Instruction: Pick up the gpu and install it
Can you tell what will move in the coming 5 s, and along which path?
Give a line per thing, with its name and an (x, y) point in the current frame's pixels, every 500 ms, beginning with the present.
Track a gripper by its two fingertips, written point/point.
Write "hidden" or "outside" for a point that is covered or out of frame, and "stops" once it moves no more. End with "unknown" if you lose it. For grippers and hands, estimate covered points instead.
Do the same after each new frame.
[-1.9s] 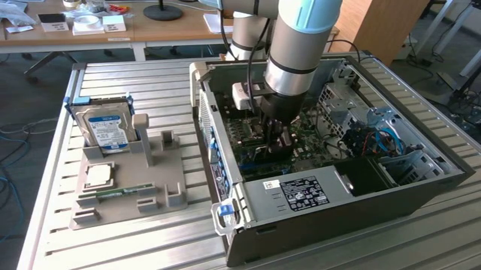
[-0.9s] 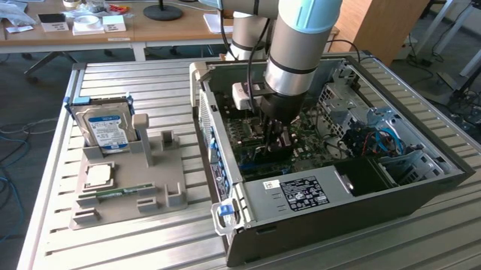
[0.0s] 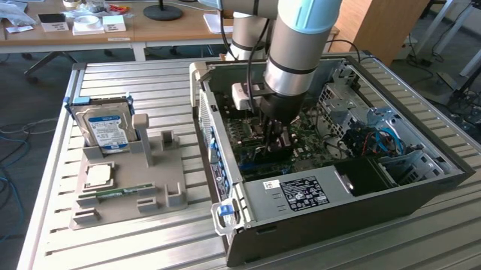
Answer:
gripper: (265, 148)/(267, 154) (265, 148)/(267, 154) (264, 148)/(267, 154) (264, 148)/(267, 154) (264, 148)/(267, 154) (264, 146)/(267, 156) (263, 142)/(269, 159) (262, 140)/(270, 159) (264, 134)/(272, 153) (266, 126)/(274, 145) (268, 118)/(276, 138)

